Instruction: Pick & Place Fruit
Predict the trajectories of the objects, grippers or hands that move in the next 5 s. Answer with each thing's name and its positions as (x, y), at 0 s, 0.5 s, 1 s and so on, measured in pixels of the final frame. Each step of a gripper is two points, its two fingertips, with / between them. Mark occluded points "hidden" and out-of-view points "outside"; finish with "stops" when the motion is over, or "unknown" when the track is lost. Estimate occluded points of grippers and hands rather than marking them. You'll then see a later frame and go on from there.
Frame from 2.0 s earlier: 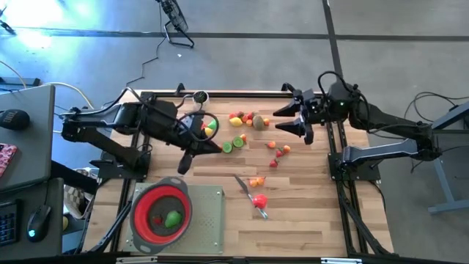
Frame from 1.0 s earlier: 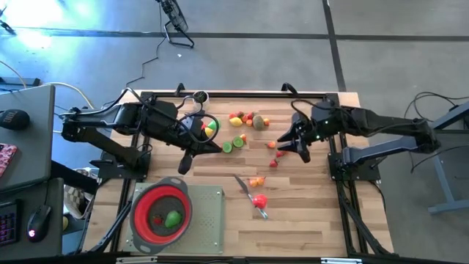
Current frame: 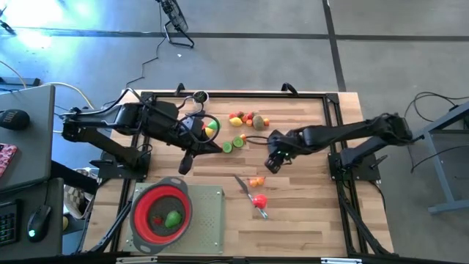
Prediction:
robot's right gripper: (270, 158)/(275, 152) (273, 163)/(282, 155) (270, 165)/(279, 158) (272, 169)/(277, 159) (274, 167)/(279, 158) (273, 167)/(276, 159) stops

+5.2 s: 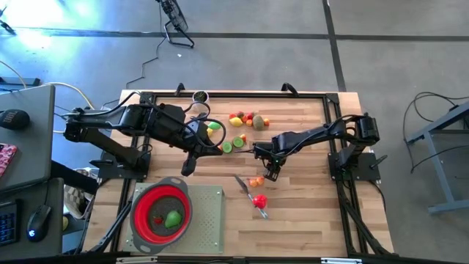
red strawberry: hidden hidden (269, 143) (265, 134) (263, 134) (263, 134) (264, 131) (264, 128) (265, 125) (266, 124) hidden
robot's left gripper: (222, 153)/(222, 154) (222, 153)/(222, 154) (227, 135)/(227, 135) (229, 108)/(229, 109) (232, 110)/(232, 111) (243, 110)/(244, 114) (246, 106)/(248, 121) (255, 113)/(258, 120) (267, 122)/(269, 130) (268, 122)/(269, 129) (271, 120)/(273, 127)
robot's right gripper: (273, 168)/(275, 163) (270, 163)/(272, 157) (267, 146)/(269, 141) (262, 137)/(263, 131) (260, 138)/(260, 131) (261, 139)/(261, 132) (261, 136)/(261, 129) (261, 133)/(262, 125) (262, 130)/(263, 122) stops

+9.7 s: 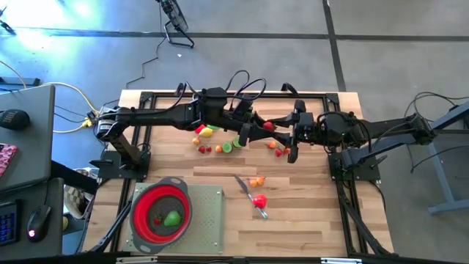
red strawberry: (269, 127) (269, 127) (269, 128) (269, 127) (265, 126) (252, 128) (215, 141) hidden hidden hidden hidden
robot's left gripper: (275, 126)/(275, 132) (275, 127)/(275, 132) (274, 128)/(274, 132) (275, 124)/(275, 128) (272, 131)/(270, 135) (261, 134)/(259, 138) (219, 142)/(218, 146) (179, 185)/(179, 190) (151, 204)/(156, 210) (148, 211)/(154, 216) (144, 210)/(153, 219)
robot's right gripper: (263, 133)/(265, 125) (263, 136)/(264, 128) (263, 140)/(264, 130) (264, 147)/(265, 128) (275, 145)/(277, 126) (285, 143)/(287, 128) (285, 143)/(286, 130) (284, 135)/(287, 123) (279, 135)/(283, 123) stops

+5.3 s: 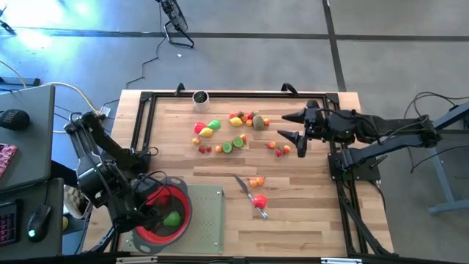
robot's left gripper: (147, 209)/(157, 218) (175, 198)/(177, 206) (179, 173)/(182, 182) (193, 155)/(196, 163) (212, 133)/(215, 142) (218, 110)/(221, 118) (200, 90)/(204, 99) stops
robot's right gripper: (277, 131)/(281, 118) (276, 124)/(280, 111) (277, 120)/(282, 106) (279, 116)/(283, 102) (277, 118)/(282, 105) (278, 115)/(284, 102) (278, 124)/(283, 113) (271, 126)/(279, 118) (267, 141)/(274, 133) (269, 150)/(276, 142) (269, 148)/(274, 142)

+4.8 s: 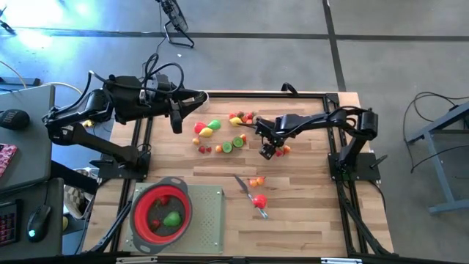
robot's left gripper: (198, 92)/(202, 101) (198, 92)/(202, 101) (198, 93)/(202, 101) (199, 95)/(203, 103) (213, 99)/(218, 108) (231, 103)/(234, 114) (245, 105)/(245, 115) (248, 108)/(247, 118) (261, 117)/(259, 128) stops
robot's right gripper: (269, 149)/(275, 142) (270, 147)/(273, 144) (268, 143)/(271, 139) (261, 125)/(264, 122) (258, 117)/(260, 113) (258, 123)/(258, 118) (259, 129)/(259, 123) stops

